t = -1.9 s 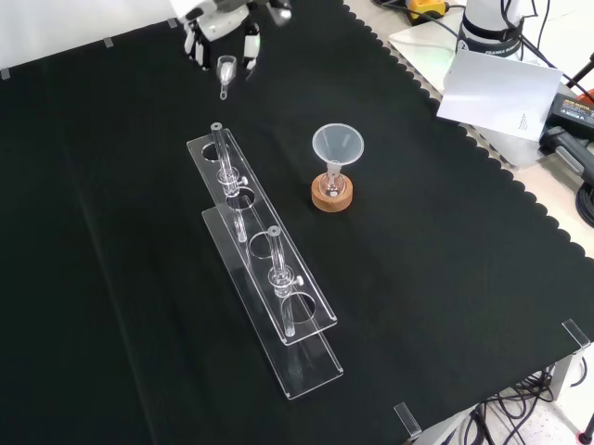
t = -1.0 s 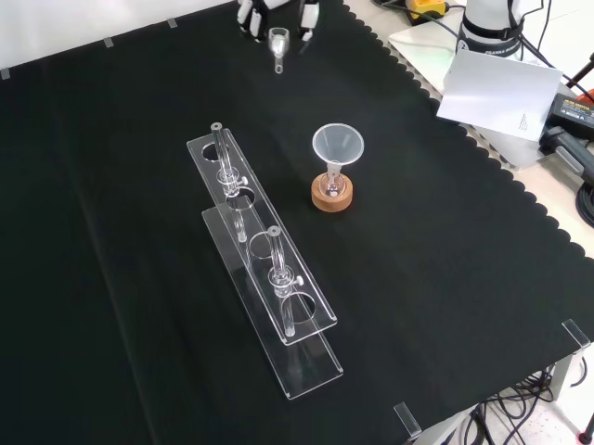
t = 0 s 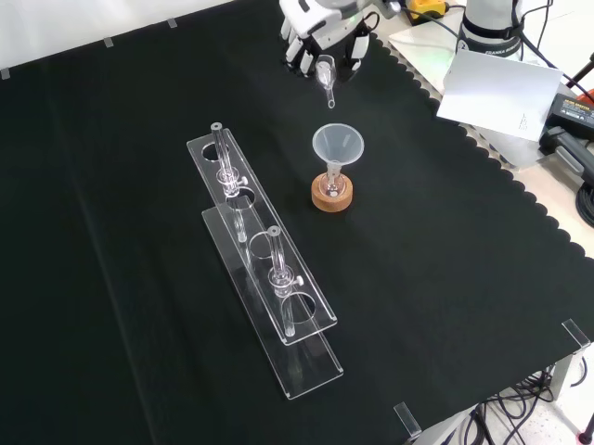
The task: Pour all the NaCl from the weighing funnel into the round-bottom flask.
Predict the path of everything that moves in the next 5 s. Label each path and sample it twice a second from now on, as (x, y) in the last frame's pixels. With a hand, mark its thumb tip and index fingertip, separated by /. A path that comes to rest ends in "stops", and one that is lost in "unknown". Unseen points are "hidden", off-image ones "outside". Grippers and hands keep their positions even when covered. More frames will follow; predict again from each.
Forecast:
glass weighing funnel: (327, 77) (326, 83) (325, 89) (327, 93) (334, 97) (336, 88) (323, 80) (318, 85) (327, 94) (330, 99) (332, 102)
white five-fingered robot hand: (352, 74)/(307, 75) (351, 81)/(306, 83) (349, 85)/(305, 88) (351, 88)/(307, 92) (359, 89)/(314, 95) (362, 79)/(315, 85) (349, 73)/(302, 76) (344, 78)/(297, 82) (353, 87)/(307, 92) (355, 92)/(310, 98) (355, 95)/(311, 101)

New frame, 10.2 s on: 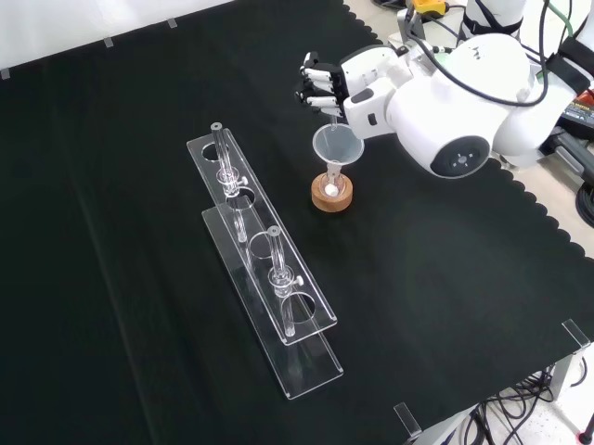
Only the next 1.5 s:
glass weighing funnel: (332, 105) (329, 100) (327, 95) (317, 76)
white five-fingered robot hand: (351, 99)/(316, 108) (350, 94)/(310, 102) (352, 85)/(305, 91) (343, 71)/(296, 74)

